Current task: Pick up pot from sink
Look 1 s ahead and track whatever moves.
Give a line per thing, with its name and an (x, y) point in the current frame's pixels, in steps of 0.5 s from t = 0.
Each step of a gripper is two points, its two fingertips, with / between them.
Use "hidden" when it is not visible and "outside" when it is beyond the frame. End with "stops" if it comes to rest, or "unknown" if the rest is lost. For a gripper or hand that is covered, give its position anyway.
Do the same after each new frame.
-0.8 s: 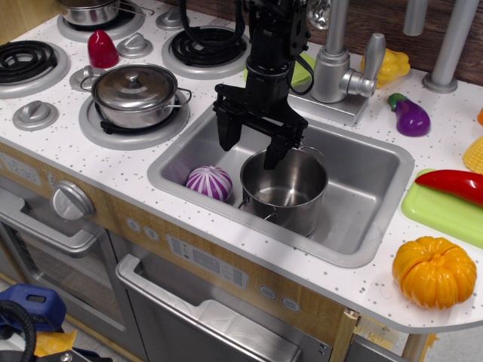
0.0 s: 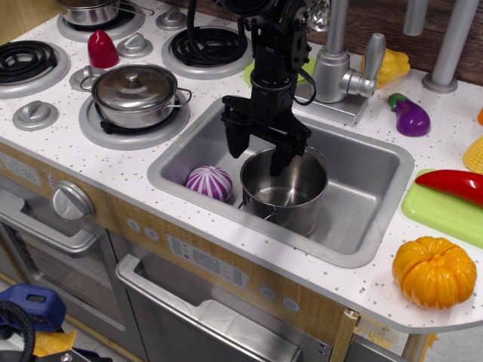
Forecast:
open steel pot: (284, 192) (287, 192) (285, 179)
black robot gripper: (235, 157)/(274, 175) (243, 176)/(261, 184) (241, 165)/(249, 168)

